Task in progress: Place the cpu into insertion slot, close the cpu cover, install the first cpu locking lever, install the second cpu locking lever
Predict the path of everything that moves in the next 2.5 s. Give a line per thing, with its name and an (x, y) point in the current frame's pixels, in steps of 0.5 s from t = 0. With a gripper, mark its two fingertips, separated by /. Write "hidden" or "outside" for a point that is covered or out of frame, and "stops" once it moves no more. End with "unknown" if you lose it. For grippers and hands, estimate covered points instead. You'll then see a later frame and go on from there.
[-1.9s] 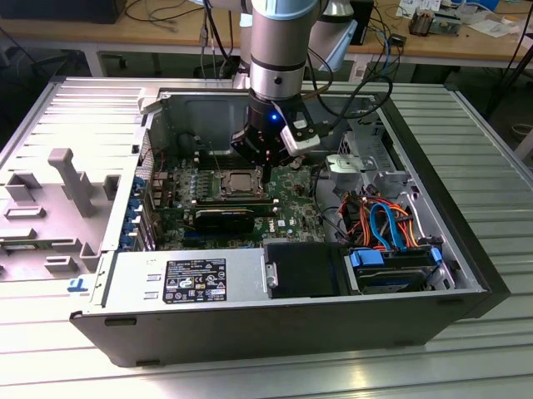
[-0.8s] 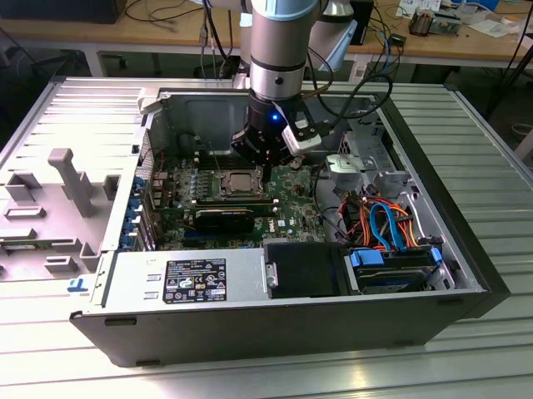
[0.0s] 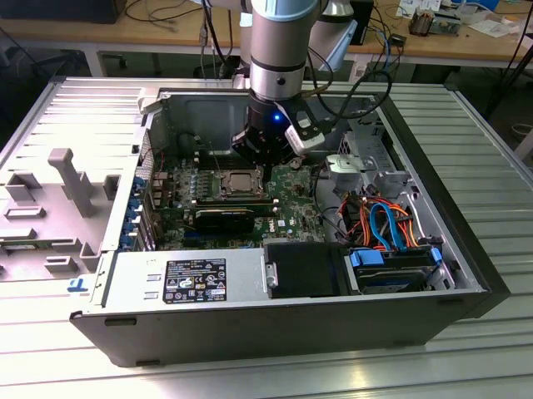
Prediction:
gripper: (266, 178)/(266, 178) (266, 178)/(266, 178) (266, 178)/(266, 178) (266, 177)/(265, 177) (254, 176)/(254, 176) (240, 176)/(239, 176)

